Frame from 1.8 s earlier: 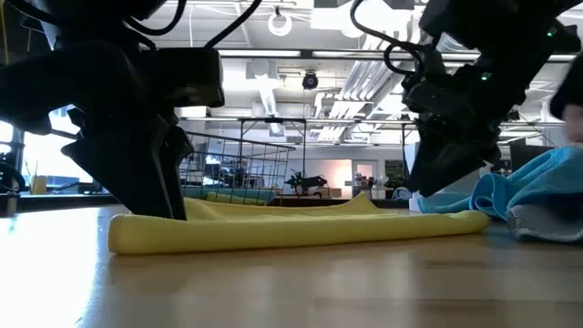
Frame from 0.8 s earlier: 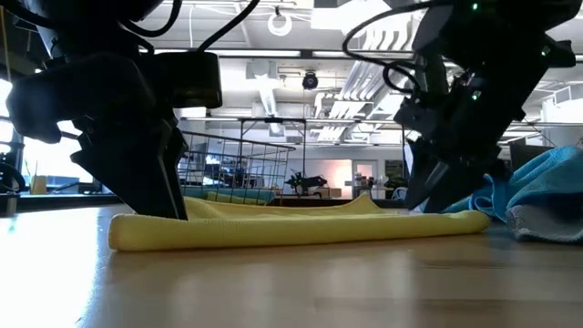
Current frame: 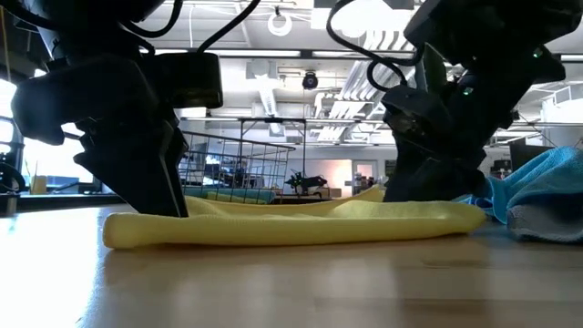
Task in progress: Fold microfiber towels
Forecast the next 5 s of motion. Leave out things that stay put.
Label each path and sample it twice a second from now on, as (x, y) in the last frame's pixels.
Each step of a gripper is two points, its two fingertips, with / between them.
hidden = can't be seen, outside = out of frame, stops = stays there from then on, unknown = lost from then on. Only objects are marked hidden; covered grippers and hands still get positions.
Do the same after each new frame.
yellow microfiber towel: (291, 220) (301, 218) (333, 217) (357, 203) (326, 199) (275, 194) (221, 191) (212, 198) (200, 201) (189, 205) (178, 206)
robot's left gripper: (183, 222)/(177, 227) (193, 215)/(189, 221) (207, 184)/(205, 181) (179, 99)/(166, 79) (140, 85)/(119, 66) (140, 108)/(126, 102) (132, 180)/(121, 185) (133, 211)/(124, 222) (143, 208)/(137, 218) (143, 208)/(136, 219) (115, 194)/(97, 197)
robot's right gripper: (383, 211)/(394, 220) (389, 216)/(390, 217) (421, 203)/(421, 203) (391, 155)/(391, 155) (325, 158)/(325, 158) (260, 145)/(260, 145) (243, 118)/(243, 118) (210, 128)/(211, 128) (180, 145)/(181, 145) (142, 118)/(166, 138) (242, 131)/(258, 134)

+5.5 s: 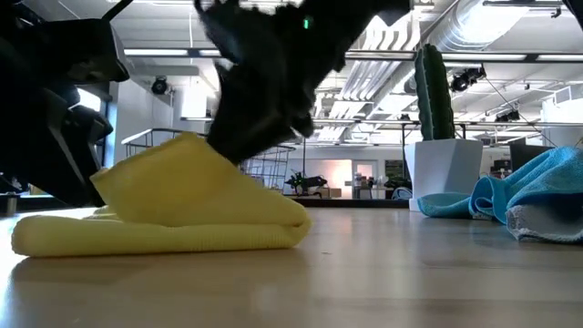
yellow microfiber towel: (169, 206) (153, 213) (153, 214) (154, 220) (158, 219) (163, 218) (162, 218) (174, 219) (232, 217) (290, 215) (290, 215)
robot's left gripper: (103, 195)/(85, 196) (55, 204)/(19, 198) (161, 153)/(151, 149) (198, 175)/(194, 178) (134, 174)/(118, 175) (81, 143)/(63, 134) (119, 135)/(111, 125) (120, 143)/(110, 132) (115, 136)/(106, 123) (151, 148)/(161, 133) (192, 202)/(220, 189)
robot's right gripper: (202, 159)/(218, 166) (147, 81)/(166, 112) (175, 159)/(196, 170) (177, 209)/(200, 211) (192, 220)/(214, 221) (198, 213)/(219, 215) (174, 151)/(199, 163) (152, 216)/(184, 224) (335, 245)/(318, 226) (360, 117)/(349, 114) (370, 167)/(359, 159)

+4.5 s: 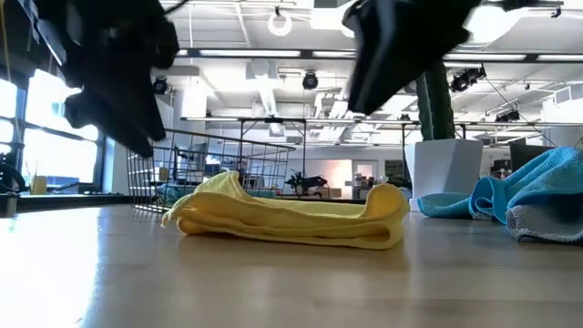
yellow microfiber towel: (290, 215) (290, 215) (293, 216) (309, 218) (313, 215) (293, 191) (274, 145) (253, 132) (242, 151) (227, 163) (214, 172)
robot's left gripper: (151, 148)/(161, 133) (192, 202)/(220, 189) (190, 221)/(223, 205) (228, 235)/(263, 205) (252, 222)/(257, 218) (263, 146)/(264, 146) (266, 85)/(266, 85) (239, 108)/(239, 108) (222, 135)/(223, 135) (199, 146)/(200, 146) (194, 154)/(200, 153)
robot's right gripper: (360, 117)/(349, 114) (370, 167)/(359, 159) (327, 186)/(327, 184) (321, 214)/(324, 210) (300, 211)/(304, 209) (326, 128)/(326, 134) (351, 51)/(348, 67) (351, 70)/(349, 82) (354, 82)/(352, 91) (354, 83)/(352, 91) (362, 93)/(359, 102)

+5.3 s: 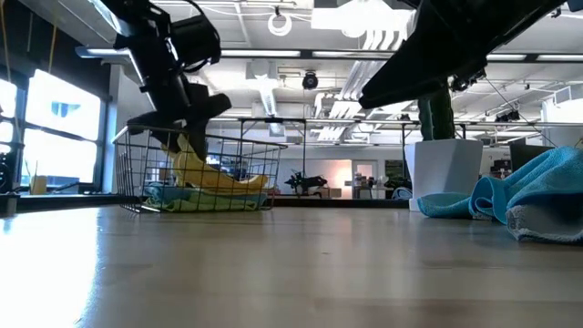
yellow microfiber towel: (213, 173) (194, 182) (194, 182) (194, 182) (194, 182) (194, 182) (194, 182) (194, 182) (194, 182) hidden hidden
green microfiber towel: hidden hidden hidden hidden hidden hidden (193, 210) (193, 210) (193, 210) (198, 180) (205, 144)
robot's left gripper: (189, 157)/(201, 155) (156, 116)/(165, 118) (121, 89)/(124, 81) outside outside outside (330, 135)/(336, 133) (191, 81)/(171, 52) (110, 104)/(82, 88) (124, 100)/(101, 85) outside
robot's right gripper: (363, 95)/(360, 104) (368, 99)/(364, 107) (454, 129)/(447, 140) (446, 131)/(441, 141) (435, 119)/(432, 131) (447, 113)/(441, 126) (435, 105)/(430, 119) (371, 103)/(361, 117) (343, 220)/(337, 216) (343, 218)/(342, 218) (289, 3)/(289, 4)

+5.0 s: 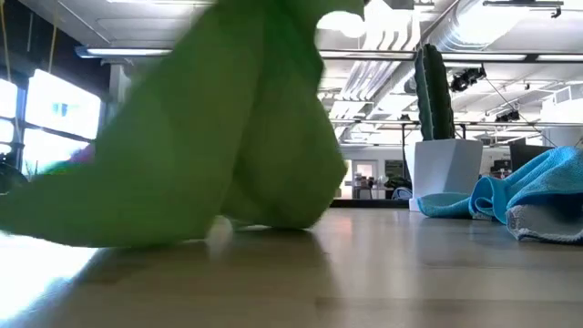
green microfiber towel: (205, 141) (264, 130) (264, 133) (261, 134) (245, 135) (194, 156) (179, 211) (182, 217) (182, 217) (186, 222) (199, 214)
robot's left gripper: outside outside (176, 76)/(170, 69) (216, 108)/(208, 92) (232, 79)/(230, 73) outside outside outside outside outside outside
robot's right gripper: outside outside outside outside outside outside (230, 52)/(228, 55) (198, 86)/(206, 112) (153, 103)/(165, 134) (130, 145)/(144, 168) (199, 165)/(199, 165)

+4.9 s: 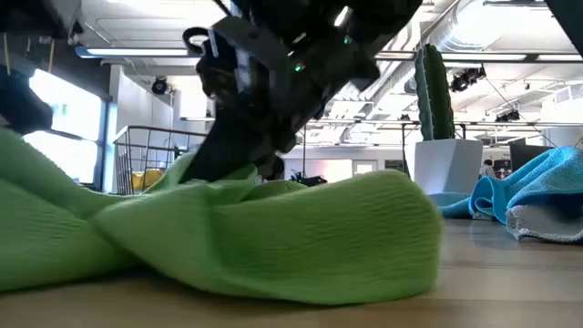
green microfiber towel: (196, 230) (206, 170) (221, 121) (256, 110) (282, 105) (273, 121) (280, 118) (291, 110) (281, 124) (302, 165) (333, 193)
robot's left gripper: outside (61, 95)/(61, 95) outside outside outside (99, 22)/(99, 22) (226, 25)/(226, 25) outside (158, 26)/(157, 26) (105, 112)/(105, 112) (239, 132)/(239, 132)
robot's right gripper: (181, 187)/(182, 188) (264, 64)/(264, 64) (315, 2)/(315, 2) outside outside (434, 34)/(434, 34) (337, 18)/(337, 18) outside (387, 30)/(387, 30) (505, 81)/(505, 81) (421, 167)/(421, 167)

